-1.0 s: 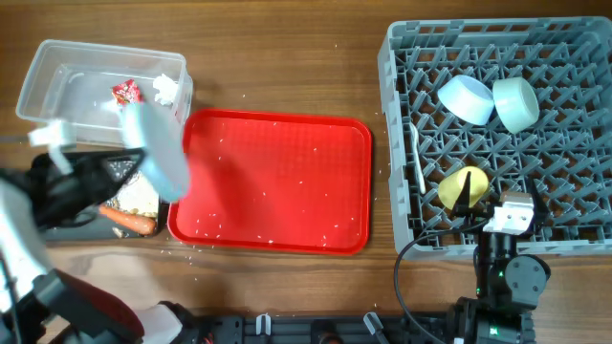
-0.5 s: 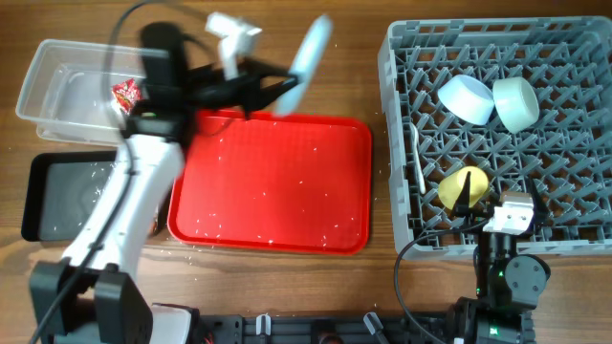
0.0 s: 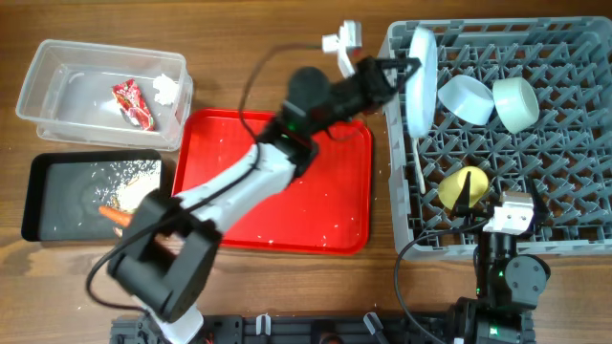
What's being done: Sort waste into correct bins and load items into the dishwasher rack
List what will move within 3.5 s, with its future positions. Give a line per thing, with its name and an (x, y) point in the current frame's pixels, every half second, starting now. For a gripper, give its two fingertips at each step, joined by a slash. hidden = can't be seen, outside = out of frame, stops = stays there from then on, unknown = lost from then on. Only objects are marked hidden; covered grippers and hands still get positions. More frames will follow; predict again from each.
robot's left gripper: (419, 62)/(419, 62) (383, 68)/(393, 59) (273, 105)/(295, 97) (190, 180)/(244, 180) (135, 186)/(188, 177) (175, 188)/(222, 192) stops

